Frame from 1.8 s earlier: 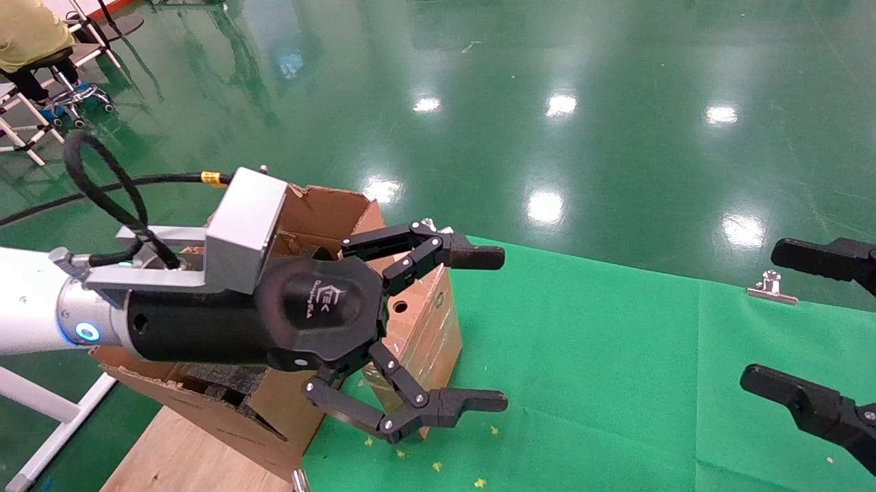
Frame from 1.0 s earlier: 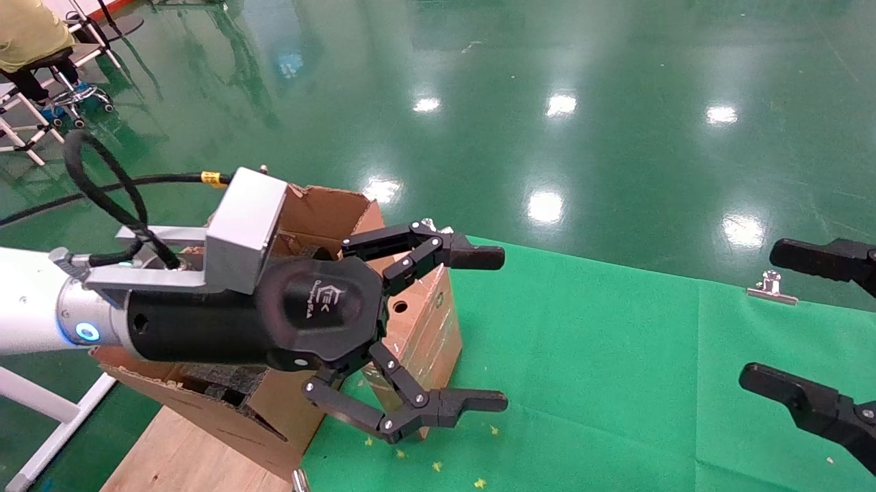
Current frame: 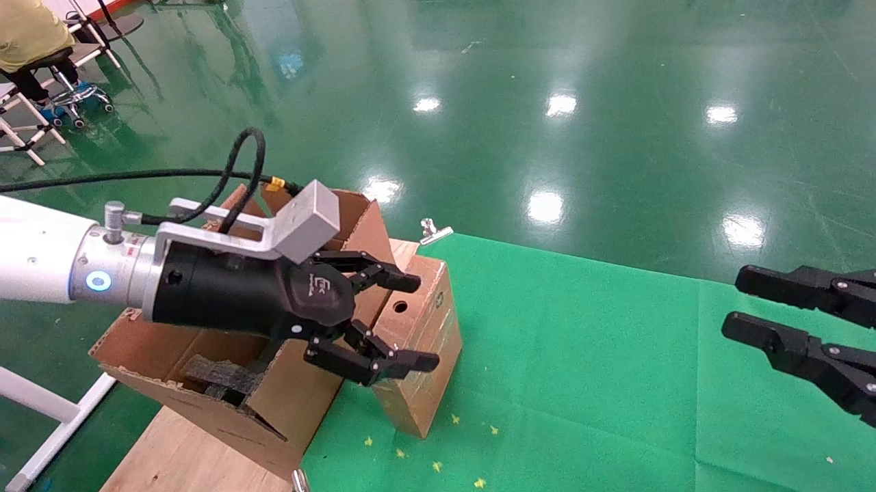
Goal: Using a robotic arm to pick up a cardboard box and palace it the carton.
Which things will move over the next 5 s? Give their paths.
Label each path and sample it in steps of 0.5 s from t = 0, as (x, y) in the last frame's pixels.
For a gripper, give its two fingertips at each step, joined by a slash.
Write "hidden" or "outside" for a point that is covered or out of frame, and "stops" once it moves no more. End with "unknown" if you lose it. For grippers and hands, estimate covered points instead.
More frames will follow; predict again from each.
small brown cardboard box: (412, 344) (412, 344) (412, 344) (412, 344) (413, 345) (415, 348) (400, 342) (315, 301) (229, 260) (181, 246) (190, 274)
robot's left gripper: (426, 374)/(417, 307) (425, 343)/(403, 295) (430, 344)/(401, 304) (431, 358)/(403, 317) (431, 356)/(405, 319) (429, 352)/(412, 328) (436, 285)/(429, 275) (304, 107)/(296, 101) (194, 180)/(187, 176) (178, 241)/(172, 238) (180, 275)/(174, 272)

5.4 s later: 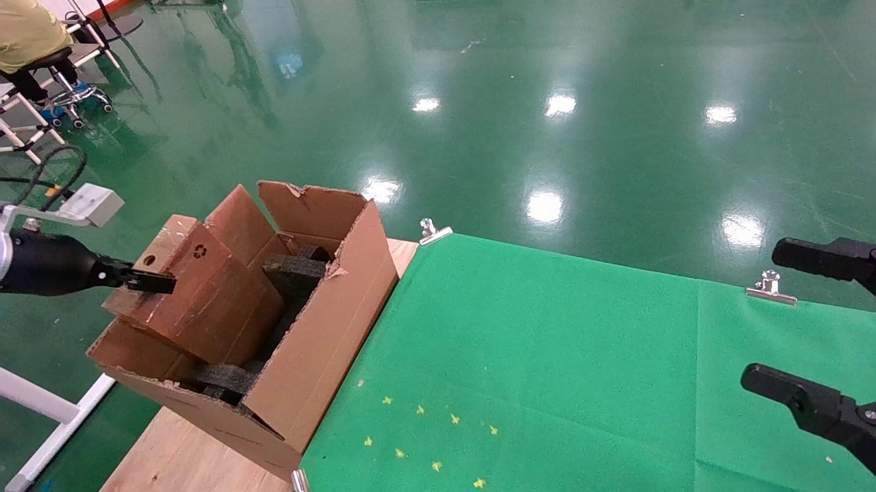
small brown cardboard box: (197, 297) (209, 305) (221, 313) (231, 320) (237, 323) (243, 326) (250, 332) (258, 340) (266, 349) stops
robot's left gripper: (181, 288)/(176, 285) (194, 299)/(189, 296) (207, 302)/(202, 299) (230, 315)/(225, 312) (242, 326)/(238, 323) (243, 325)/(235, 322) (247, 311)/(226, 301) (273, 231)/(241, 221) (325, 145)/(300, 147) (346, 144)/(322, 140) (388, 173)/(366, 149)

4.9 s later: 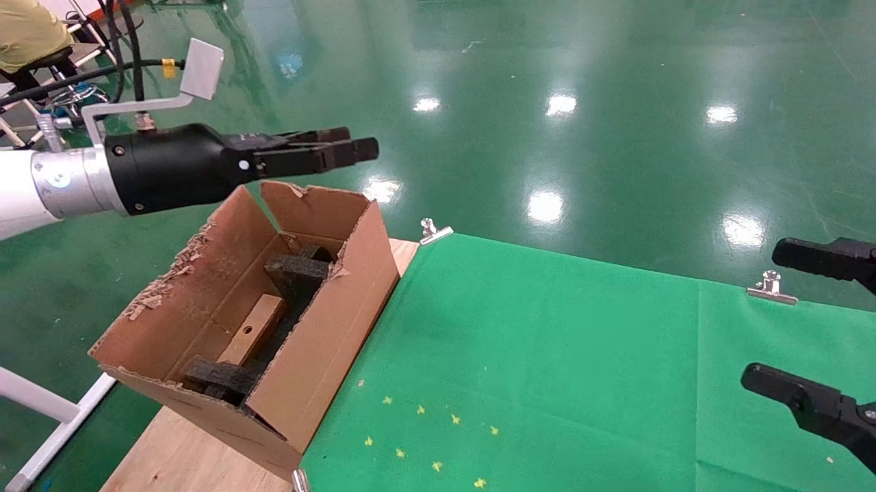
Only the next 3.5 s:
robot's left gripper: (379, 165)/(357, 145) (424, 215)/(406, 170) (468, 305)/(459, 223) (501, 441)/(507, 309) (503, 454)/(510, 317) (502, 443)/(508, 310) stops

